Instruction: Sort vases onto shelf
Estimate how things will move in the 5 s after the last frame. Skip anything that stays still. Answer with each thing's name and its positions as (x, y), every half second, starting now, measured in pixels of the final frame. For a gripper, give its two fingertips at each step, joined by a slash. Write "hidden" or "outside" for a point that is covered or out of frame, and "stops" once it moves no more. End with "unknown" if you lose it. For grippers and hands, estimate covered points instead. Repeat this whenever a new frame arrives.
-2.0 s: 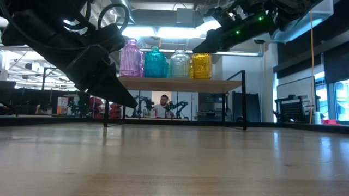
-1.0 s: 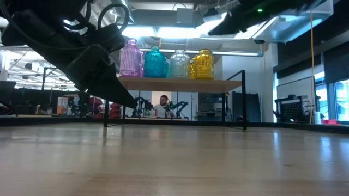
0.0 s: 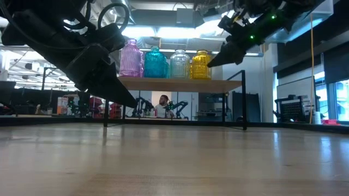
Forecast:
robot's left gripper: (135, 106)/(137, 106) (136, 104)/(138, 104) (137, 47)/(137, 47) (112, 45)/(112, 45) (100, 48)/(100, 48) (91, 46)/(91, 46) (87, 41)/(87, 41) (89, 44)/(89, 44) (92, 48)/(92, 48) stops
robot's right gripper: (211, 66)/(211, 65) (214, 47)/(215, 47) (253, 16)/(252, 17) (270, 22)/(269, 23) (277, 35)/(276, 36) (275, 59)/(274, 60) (274, 66)/(274, 67) stops

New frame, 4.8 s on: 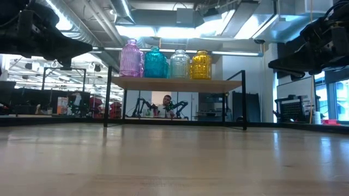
robot's right gripper: (274, 66)/(273, 67) (279, 66)/(278, 67) (286, 60)/(285, 60) stops

